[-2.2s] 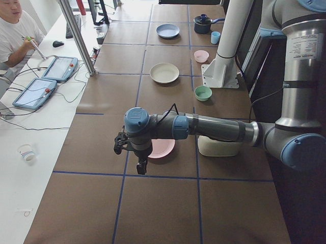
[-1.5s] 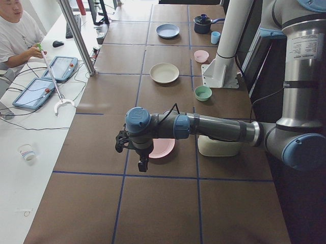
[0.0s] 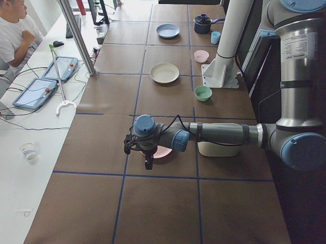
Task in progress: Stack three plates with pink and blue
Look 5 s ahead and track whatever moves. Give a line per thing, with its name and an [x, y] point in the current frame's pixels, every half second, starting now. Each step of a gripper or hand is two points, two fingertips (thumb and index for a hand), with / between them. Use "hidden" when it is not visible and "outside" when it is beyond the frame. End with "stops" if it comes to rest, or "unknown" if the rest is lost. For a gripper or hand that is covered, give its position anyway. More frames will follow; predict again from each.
pink plate: [158, 145] [158, 142] [157, 139] [153, 115] [149, 87] [155, 81] [160, 75] [165, 71] stops
left gripper: [149, 169]/[149, 165] [149, 166]/[149, 162] [149, 163]/[150, 160] [144, 135]/[145, 132] [139, 100]/[140, 98] [145, 93]/[146, 91] [150, 85]/[151, 84] [154, 80]/[155, 79] [150, 82]/[152, 80] stops
right gripper: outside outside outside outside [159, 5]/[159, 3] [159, 7]/[159, 6] [159, 10]/[159, 8] [160, 14]/[160, 12] [164, 22]/[164, 20] [165, 25]/[165, 24] [165, 25]/[165, 24]
hand on the left: [28, 32]/[24, 32] [31, 33]/[28, 33] [35, 34]/[32, 34] [36, 35]/[34, 35] stops

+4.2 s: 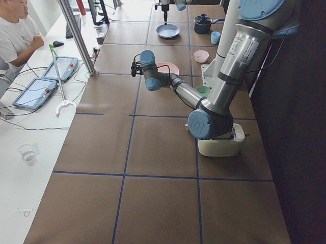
blue plate: [168, 30] [166, 31] [165, 32] [166, 40] [167, 51] [168, 62] [167, 67] [166, 69] stops
left gripper: [149, 83]/[151, 80] [149, 83]/[151, 80] [149, 83]/[151, 80] [149, 83]/[151, 80] [149, 83]/[151, 80] [148, 82]/[150, 80] [146, 87]/[148, 85] [142, 95]/[144, 92] [137, 107]/[139, 104] [129, 141]/[131, 137] [125, 164]/[128, 161]
right gripper: [166, 25]/[166, 23] [165, 25]/[165, 24] [165, 25]/[165, 24] [166, 33]/[166, 32] [167, 44]/[167, 42] [168, 54]/[168, 53] [165, 52]/[165, 51] [160, 45]/[160, 43] [155, 35]/[156, 33] [155, 17]/[156, 15] [158, 9]/[158, 7]

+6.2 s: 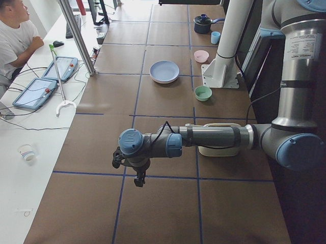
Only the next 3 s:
left gripper: [139, 187]/[141, 182] [138, 186]/[140, 182] [137, 185]/[139, 181] [136, 184]/[138, 180] [136, 181]/[138, 178] [135, 180]/[137, 176] [134, 178]/[137, 175]

